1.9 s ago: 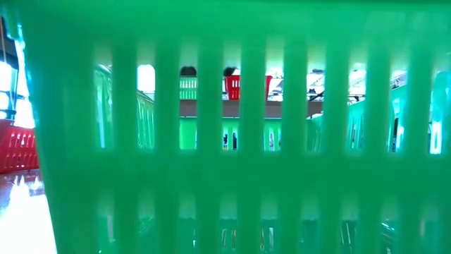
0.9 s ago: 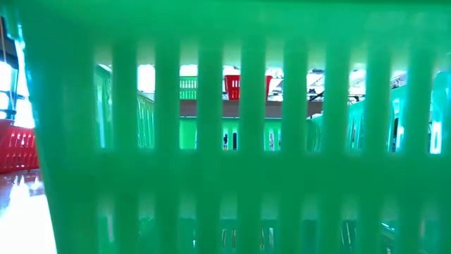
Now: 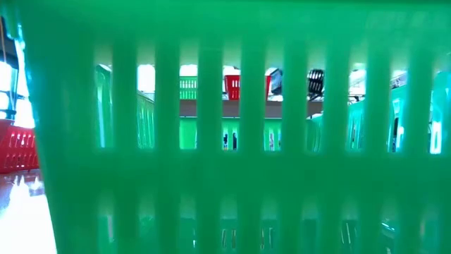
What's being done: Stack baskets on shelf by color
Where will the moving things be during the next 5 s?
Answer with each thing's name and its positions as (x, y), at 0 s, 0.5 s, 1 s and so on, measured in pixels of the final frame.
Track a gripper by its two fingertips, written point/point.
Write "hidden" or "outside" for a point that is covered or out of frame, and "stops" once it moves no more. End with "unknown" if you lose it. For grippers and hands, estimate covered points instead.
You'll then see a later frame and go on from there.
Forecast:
right gripper: (307, 74)/(310, 74) (296, 83)/(300, 83) (292, 83)/(300, 83) (290, 83)/(300, 83) outside outside outside outside outside outside (311, 161)/(345, 155)

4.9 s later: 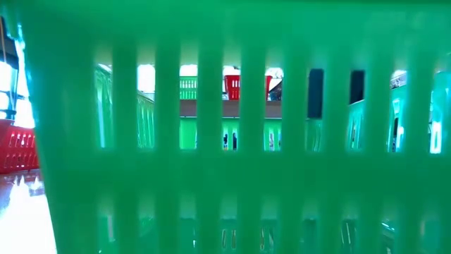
green plastic basket: (243, 134) (247, 131) (221, 99) (195, 67) (163, 49) (137, 48) (128, 39) (128, 25) (128, 17) (131, 16) (135, 21)
right gripper: (314, 159)/(352, 152) (300, 169)/(314, 168) (271, 116)/(281, 114) (242, 62)/(248, 61) (216, 59)/(220, 60) (186, 59)/(190, 61) (173, 50)/(176, 51) (171, 36)/(174, 37) (169, 24)/(172, 25) (168, 18)/(174, 26) (171, 14)/(182, 28)

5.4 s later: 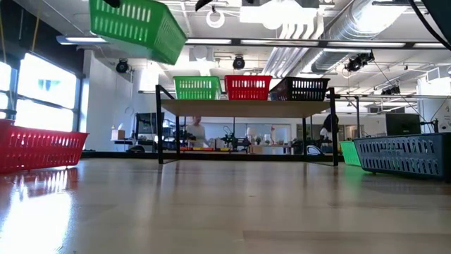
green plastic basket: (137, 28) (156, 25) (182, 14) (194, 30) (197, 48) (198, 60) (199, 67) (199, 68) (199, 76) (199, 87) (199, 87)
left gripper: (118, 8)/(121, 4) (149, 11)/(150, 6) (173, 3)/(175, 0) (186, 19)/(188, 15) (191, 37)/(192, 34) (192, 52)/(194, 49) (193, 61)/(195, 58) (193, 62)/(194, 59) (193, 67)/(194, 64) (193, 70)/(196, 68) (188, 51)/(192, 47)

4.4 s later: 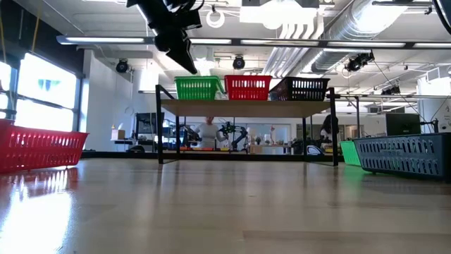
black plastic basket: (412, 157) (412, 157) (412, 157) (412, 157) (412, 157) (412, 157) (418, 156) (423, 145) (385, 98) (313, 53) (307, 58)
left gripper: (195, 74)/(197, 72) (189, 55)/(193, 51) (183, 36)/(188, 31) (176, 37)/(180, 32) (175, 38)/(179, 32) (173, 39)/(178, 33) stops
right gripper: outside outside (289, 33)/(292, 33) (352, 51)/(356, 50) (420, 83)/(428, 81) (450, 124)/(450, 119) (450, 144)/(450, 140) (443, 130)/(444, 127) (393, 69)/(397, 66) (316, 29)/(319, 26) (313, 41)/(316, 38)

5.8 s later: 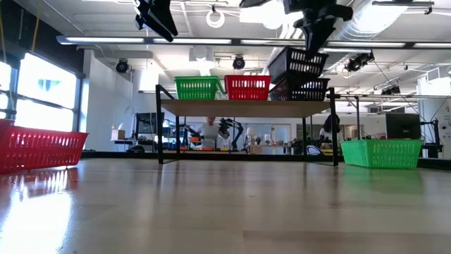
black plastic basket: (297, 66) (300, 74) (301, 79) (301, 80) (301, 81) (301, 84) stops
left gripper: (171, 42)/(178, 35) (171, 42)/(178, 35) (171, 42)/(178, 35) (171, 42)/(178, 35) (163, 45)/(169, 40) (153, 50)/(158, 46) (144, 54)/(147, 52) (100, 61)/(105, 58) (53, 72)/(58, 68) (24, 97)/(26, 91) (0, 122)/(0, 115)
right gripper: (308, 60)/(311, 58) (309, 70)/(311, 68) (308, 71)/(311, 70) (302, 66)/(305, 65) (298, 62)/(302, 61) (296, 59)/(300, 59) (294, 56)/(298, 56) (300, 51)/(304, 51) (307, 47)/(311, 46) stops

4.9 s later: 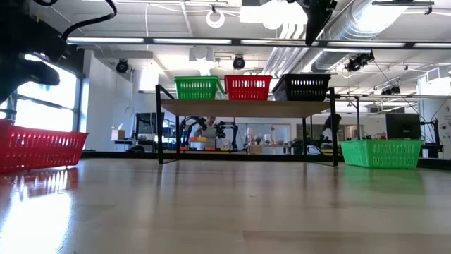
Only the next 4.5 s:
red plastic basket: (37, 148) (34, 148) (36, 134) (67, 98) (126, 57) (185, 15) (206, 14) (217, 26) (221, 38) (223, 44)
left gripper: (0, 116)/(0, 109) (0, 135)/(0, 130) (0, 114)/(0, 110) (29, 67)/(29, 63) (101, 36)/(102, 35) (173, 6)/(175, 6) (199, 10)/(201, 8) (211, 26)/(213, 22) (213, 42)/(215, 39) (211, 50)/(214, 47)
right gripper: (307, 46)/(310, 46) (306, 46)/(310, 46) (301, 44)/(305, 44) (295, 43)/(300, 43) (294, 42)/(300, 42) (293, 41)/(300, 41) (290, 40)/(298, 40) (280, 34)/(288, 35) (256, 16)/(264, 21) (243, 8)/(252, 15)

